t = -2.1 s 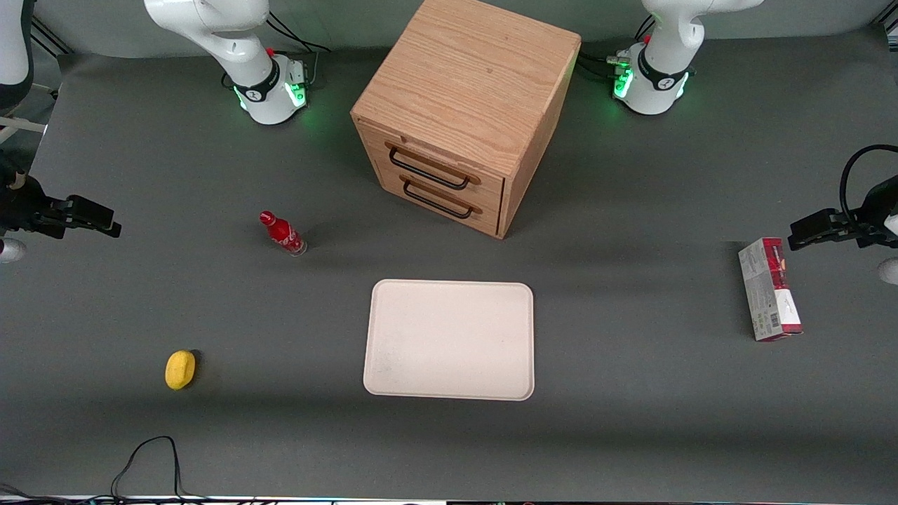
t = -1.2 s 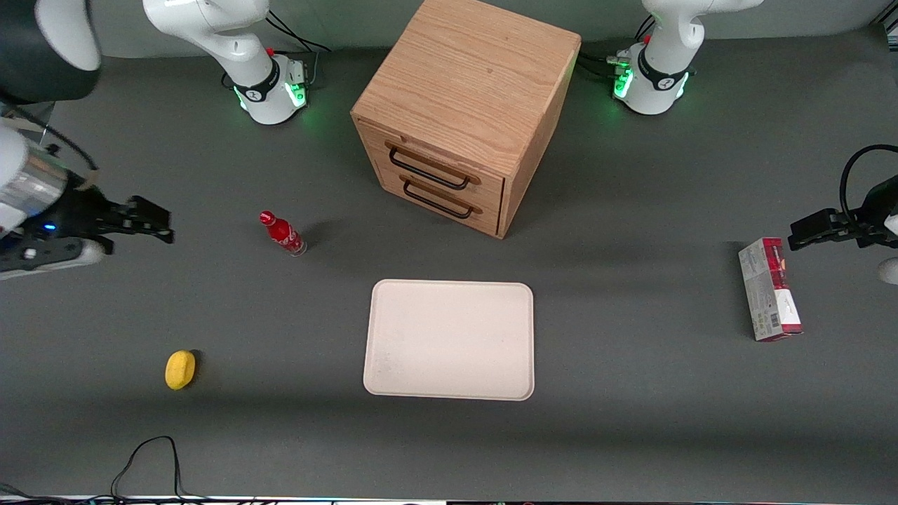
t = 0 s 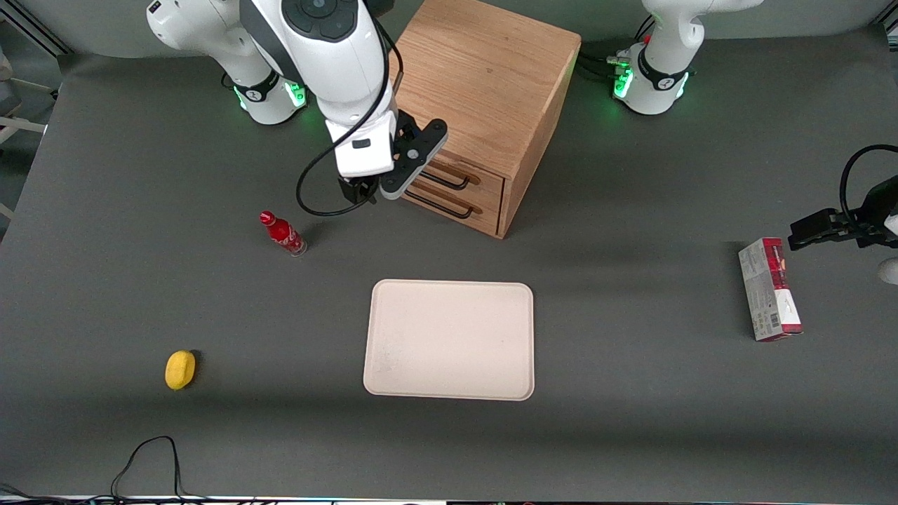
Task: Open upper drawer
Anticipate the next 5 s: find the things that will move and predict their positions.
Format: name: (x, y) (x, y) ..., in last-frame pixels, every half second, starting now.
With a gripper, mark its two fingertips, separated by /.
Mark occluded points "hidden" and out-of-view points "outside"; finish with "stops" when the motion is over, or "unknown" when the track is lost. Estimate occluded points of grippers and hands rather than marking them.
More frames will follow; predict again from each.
upper wooden drawer: (460, 115) (460, 115) (460, 115) (460, 115) (460, 115) (460, 115) (460, 115) (459, 117) (452, 129) (441, 150) (430, 170)
gripper: (372, 199)/(405, 161) (389, 195)/(415, 153) (401, 186)/(423, 142) (404, 197)/(424, 155) (406, 204)/(425, 163) (408, 209)/(427, 170) (409, 213)/(428, 174) (409, 216)/(428, 177) (400, 230)/(421, 192) (391, 253)/(414, 216) (374, 281)/(399, 243)

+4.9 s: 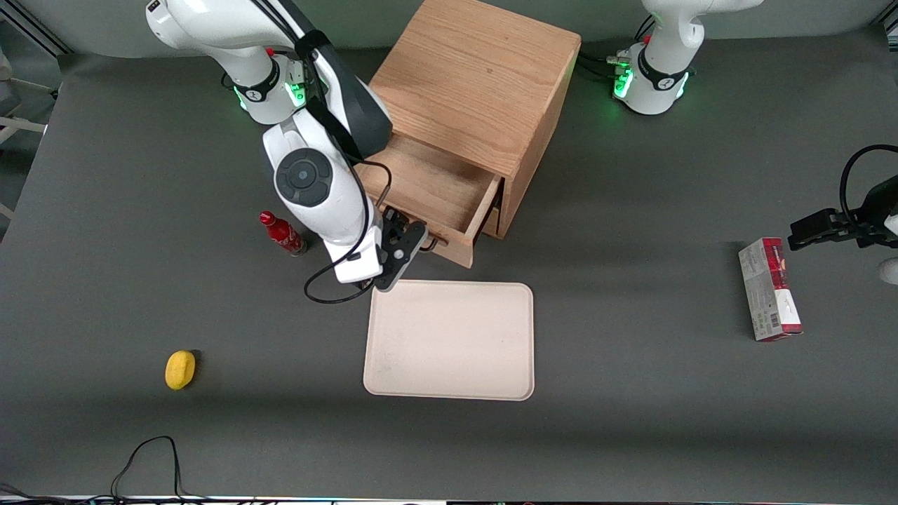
upper wooden drawer: (431, 168) (423, 182) (415, 197) (407, 211) (405, 214) stops
gripper: (375, 278)/(401, 241) (367, 293)/(394, 255) (356, 307)/(384, 271) (341, 321)/(372, 285) (332, 329)/(364, 294) (321, 327)/(356, 288) (255, 312)/(299, 271) (161, 296)/(218, 268) (75, 270)/(134, 254) (61, 252)/(117, 240) (66, 249)/(120, 238)

